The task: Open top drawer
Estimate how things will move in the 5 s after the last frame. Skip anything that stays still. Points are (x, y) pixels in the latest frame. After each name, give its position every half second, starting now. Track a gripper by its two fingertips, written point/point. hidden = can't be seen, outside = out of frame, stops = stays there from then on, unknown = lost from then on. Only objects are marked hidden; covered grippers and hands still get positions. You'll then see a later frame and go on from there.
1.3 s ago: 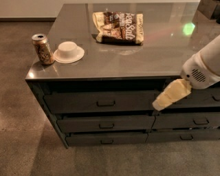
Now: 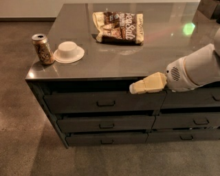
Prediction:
robot gripper with yellow fingers: (132, 89)/(170, 85) (122, 92)/(158, 85) (116, 97)/(149, 86) (110, 101)/(141, 87) (104, 105)/(134, 88) (100, 106)/(129, 88) (99, 107)/(128, 89) (101, 108)/(129, 89) (103, 109)/(130, 89) (103, 110)/(127, 89) (102, 112)/(125, 89)

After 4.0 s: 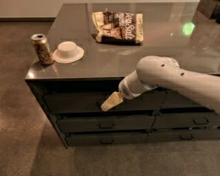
dark gray drawer with metal handle: (105, 100) (105, 100) (105, 100) (105, 100) (105, 100) (105, 100) (105, 101) (105, 103) (104, 104) (105, 105) (105, 107)
robot gripper with yellow fingers: (103, 109)/(130, 89) (103, 110)/(127, 89) (102, 112)/(125, 89) (103, 111)/(123, 90) (107, 108)/(120, 93) (112, 101)/(117, 96) (113, 100)/(116, 97) (113, 101)/(115, 97) (113, 102)/(116, 99) (114, 103)/(117, 100) (114, 106)/(118, 101)

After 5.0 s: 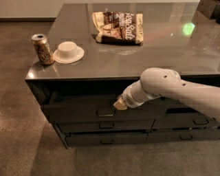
dark gray drawer with metal handle: (105, 107) (105, 108) (105, 109) (105, 109) (105, 109) (105, 110) (105, 111) (105, 113) (105, 114) stops
robot gripper with yellow fingers: (114, 106)/(118, 101) (113, 113)/(120, 101) (114, 123)/(125, 102) (115, 134)/(131, 103) (116, 135)/(131, 104) (117, 130)/(128, 108) (120, 120)/(124, 115) (121, 124)/(125, 115) (121, 125)/(126, 116) (122, 127)/(126, 116) (123, 128)/(127, 117)

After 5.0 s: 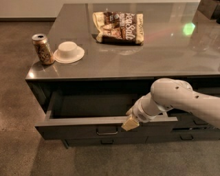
dark gray drawer with metal handle: (106, 115) (106, 115) (106, 115) (106, 115) (106, 115) (106, 117) (106, 119) stops
robot gripper with yellow fingers: (123, 128)/(127, 117) (129, 139)/(138, 109) (129, 144)/(139, 107) (128, 147)/(136, 109) (130, 150)/(135, 110) (133, 145)/(137, 116) (136, 139)/(138, 121) (139, 137)/(139, 125) (140, 139)/(140, 125) (144, 146)/(141, 119) (148, 157)/(142, 112)

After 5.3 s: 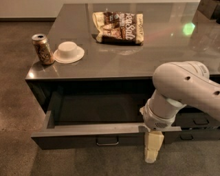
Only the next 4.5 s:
dark gray drawer with metal handle: (106, 120) (106, 120) (106, 120) (106, 120) (106, 120) (106, 122) (106, 125) (106, 126) (107, 131) (107, 136)
robot gripper with yellow fingers: (150, 161)/(142, 110) (143, 149)/(138, 107) (136, 128)/(134, 107) (135, 125)/(134, 113) (135, 122)/(133, 119) (134, 126)/(133, 123) (136, 129)/(134, 125) (136, 132)/(135, 123) (140, 144)/(139, 114) (144, 153)/(142, 109)

